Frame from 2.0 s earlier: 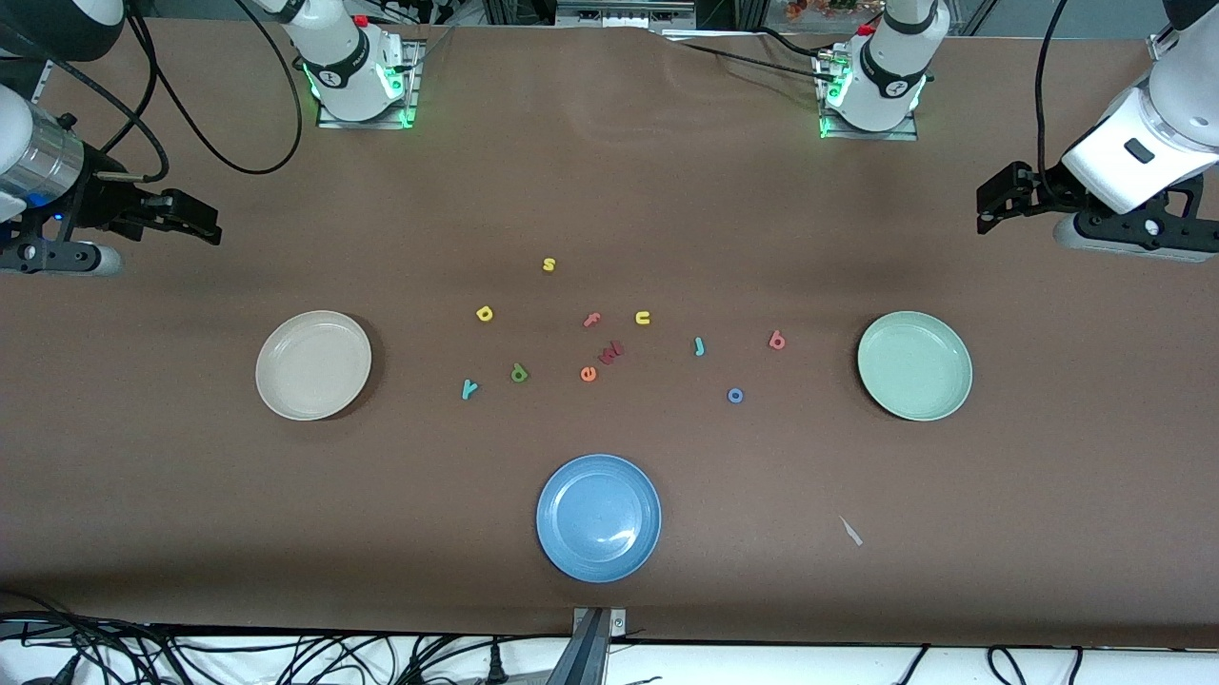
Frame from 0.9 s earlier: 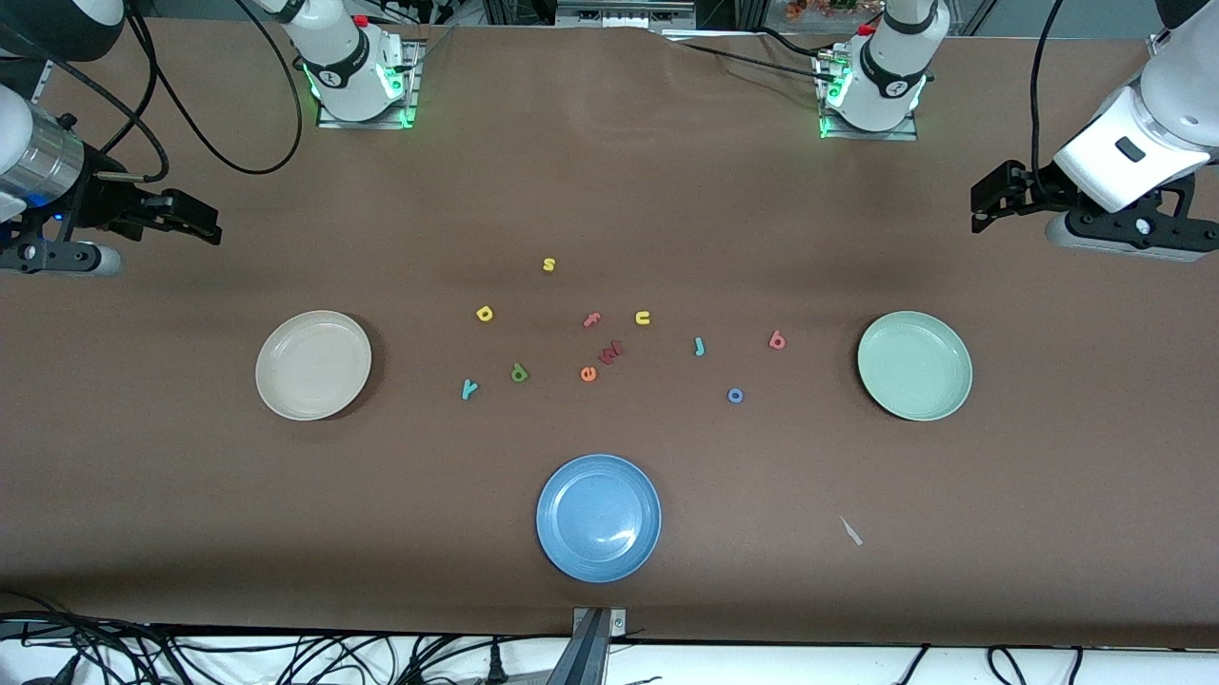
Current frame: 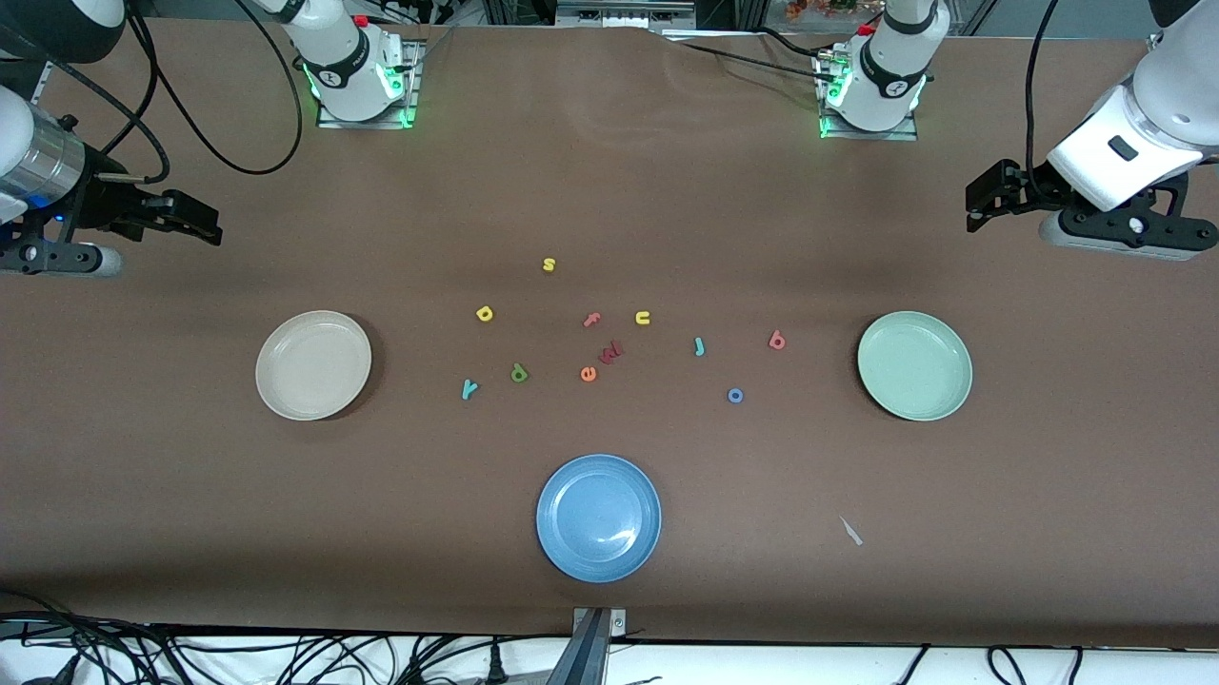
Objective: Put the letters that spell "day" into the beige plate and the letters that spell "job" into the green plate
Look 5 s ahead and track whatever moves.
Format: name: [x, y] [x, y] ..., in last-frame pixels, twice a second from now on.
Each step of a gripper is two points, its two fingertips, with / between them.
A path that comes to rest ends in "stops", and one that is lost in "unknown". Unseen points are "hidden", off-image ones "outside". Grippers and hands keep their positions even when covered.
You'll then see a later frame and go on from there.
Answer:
robot's left gripper: [972, 225]/[1050, 236] [975, 226]/[1053, 236] [975, 227]/[1053, 235] [973, 226]/[1052, 235] [973, 226]/[1052, 235] [974, 227]/[1052, 235] [970, 228]/[1048, 237] [928, 257]/[999, 268] [842, 301]/[904, 319] [772, 348]/[827, 368] [749, 369]/[800, 388]
robot's right gripper: [145, 235]/[216, 238] [146, 235]/[217, 239] [146, 236]/[217, 239] [149, 237]/[219, 240] [161, 243]/[232, 244] [217, 243]/[286, 242] [276, 257]/[341, 255] [334, 277]/[395, 276] [414, 305]/[468, 306] [437, 309]/[486, 309] [450, 309]/[498, 308]

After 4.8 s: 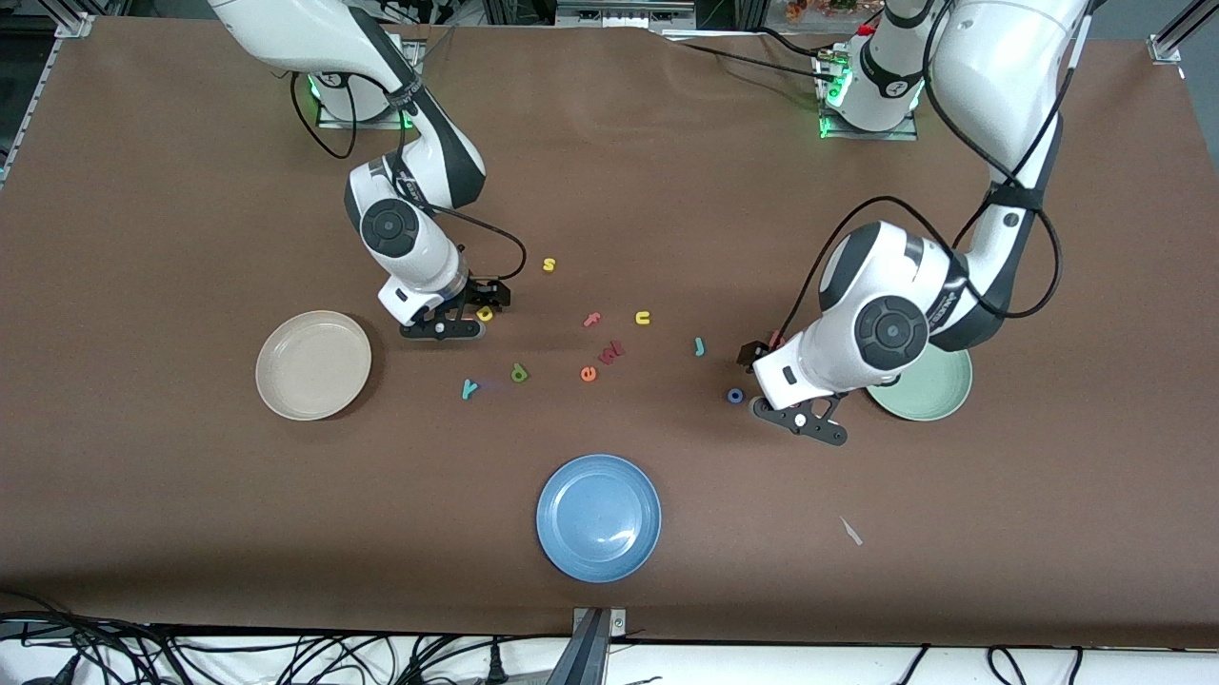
yellow letter d: [484, 314] [484, 314] [484, 314] [484, 314] [484, 314] [456, 322] [405, 337] [329, 359] hidden hidden [314, 365]
robot's left gripper: [751, 366]/[804, 386] [731, 377]/[780, 397] [726, 386]/[770, 405] [728, 387]/[759, 399] [723, 386]/[753, 396] [718, 387]/[744, 397] [726, 391]/[739, 396] [763, 373]/[776, 377] [825, 355]/[840, 358] [856, 346]/[871, 348] [891, 334]/[906, 334]
robot's right gripper: [449, 308]/[497, 307] [456, 311]/[503, 309] [468, 310]/[510, 308] [471, 313]/[503, 311] [478, 314]/[495, 313] [476, 315]/[491, 314] [395, 334]/[412, 334] [310, 353]/[329, 352] [320, 361]/[367, 365] [384, 369]/[429, 387] [423, 377]/[466, 399]

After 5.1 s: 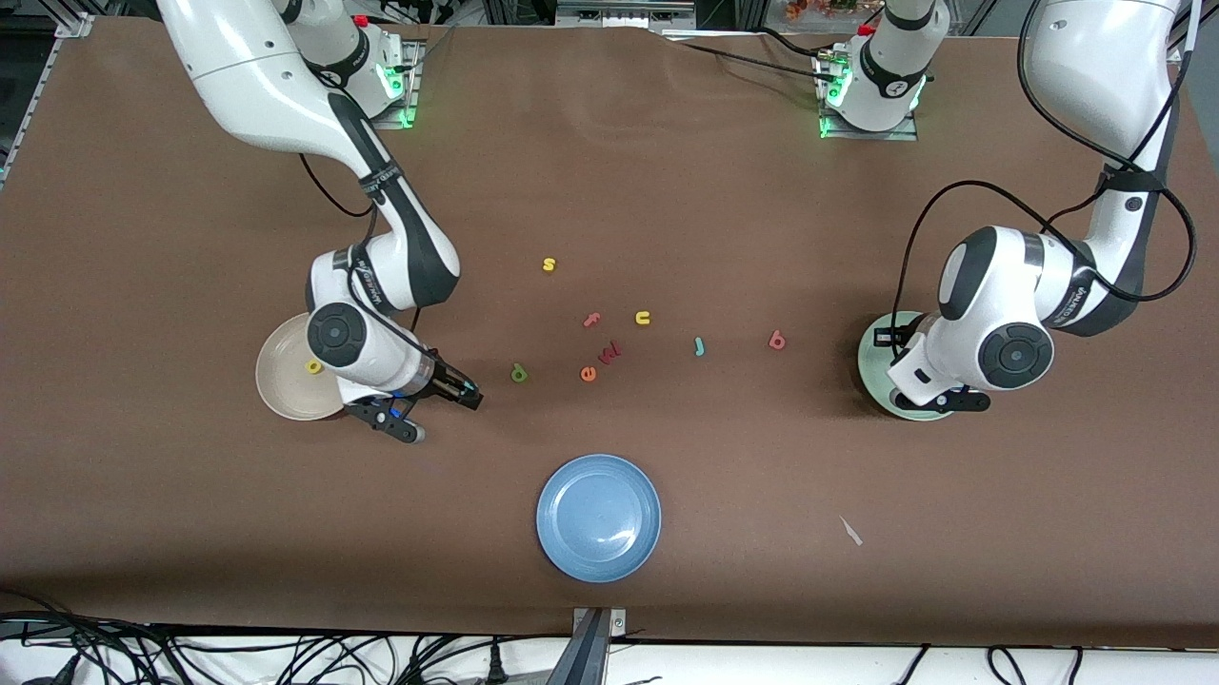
teal letter y: [469, 388] hidden hidden hidden hidden hidden hidden [333, 360] hidden [333, 360] [333, 360]
robot's left gripper: [892, 333]/[907, 333] [899, 356]/[913, 356] [896, 359]/[909, 359] [886, 359]/[921, 360] [877, 356]/[930, 359] [803, 341]/[856, 334] [759, 340]/[810, 335] [747, 341]/[797, 346] [755, 340]/[802, 348] [766, 343]/[793, 347] [779, 348]/[792, 350]
robot's right gripper: [428, 377]/[471, 399] [450, 370]/[489, 392] [456, 374]/[483, 390] [459, 378]/[480, 390] [464, 382]/[474, 389] [399, 377]/[412, 381] [347, 358]/[360, 359] [309, 357]/[343, 353] [367, 358]/[417, 356] [426, 353]/[475, 348] [466, 355]/[515, 344]

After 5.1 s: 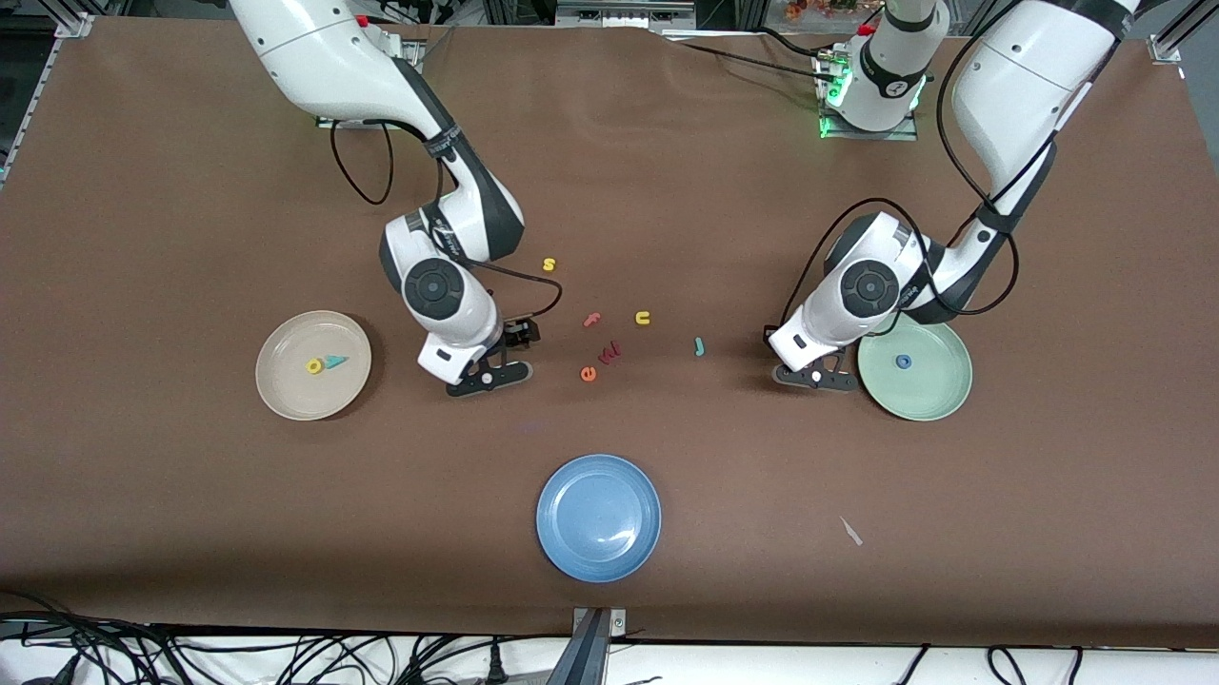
robot's left gripper: [781, 349]/[794, 351] [823, 353]/[837, 356] [914, 352]/[928, 355] [918, 336]/[931, 339] [905, 340]/[930, 346] [877, 345]/[927, 359] [810, 337]/[863, 353] [713, 330]/[766, 332] [675, 333]/[724, 329] [676, 335]/[714, 331] [692, 343]/[718, 342]
robot's right gripper: [474, 356]/[523, 344] [480, 365]/[527, 349] [488, 377]/[531, 361] [497, 377]/[526, 365] [501, 377]/[526, 367] [504, 376]/[527, 367] [508, 378]/[526, 371] [511, 378]/[525, 373] [498, 380]/[513, 376] [406, 360]/[421, 359] [336, 355]/[351, 353]

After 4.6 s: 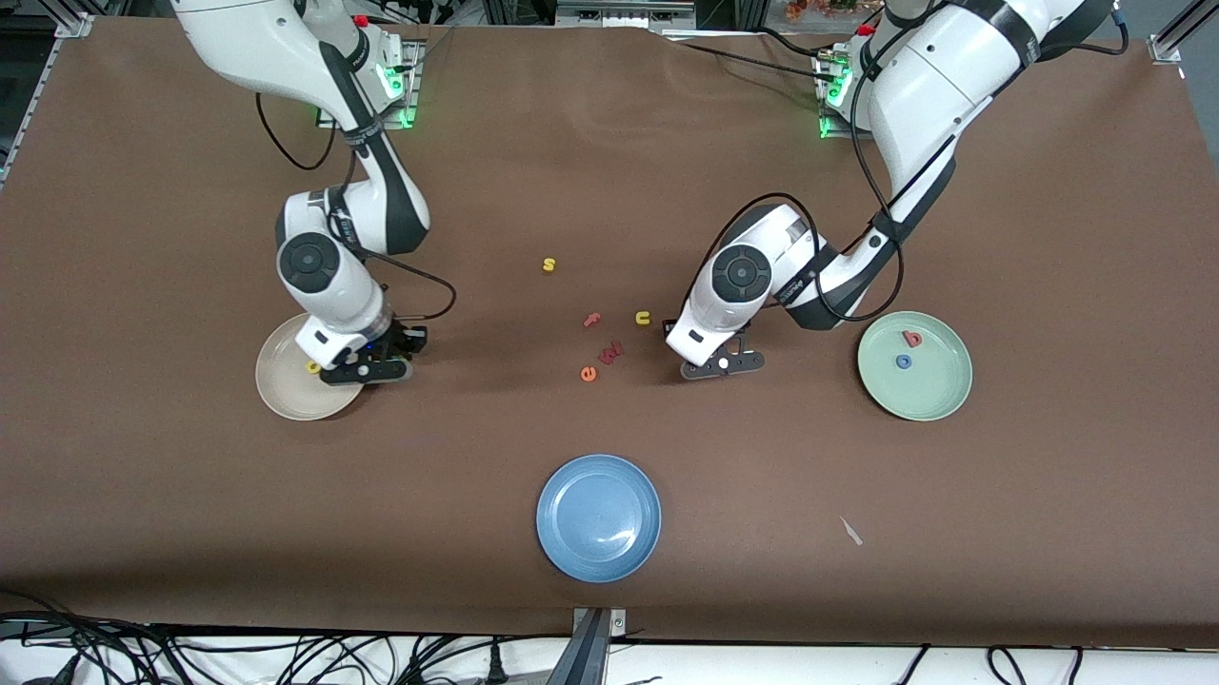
robot's left gripper: [681, 337]/[713, 332] [692, 344]/[717, 342] [695, 344]/[709, 343] [703, 347]/[707, 347] [747, 350]/[751, 349] [852, 368]/[857, 367] [914, 369]/[919, 370] [893, 368]/[897, 369] [877, 368]/[907, 373] [883, 361]/[941, 369] [947, 320]/[1021, 325]
robot's right gripper: [388, 356]/[404, 355] [320, 356]/[336, 354] [292, 351]/[340, 345] [302, 333]/[356, 332] [303, 309]/[360, 311] [254, 291]/[316, 290] [175, 249]/[245, 249] [122, 230]/[195, 231] [130, 230]/[201, 231] stops

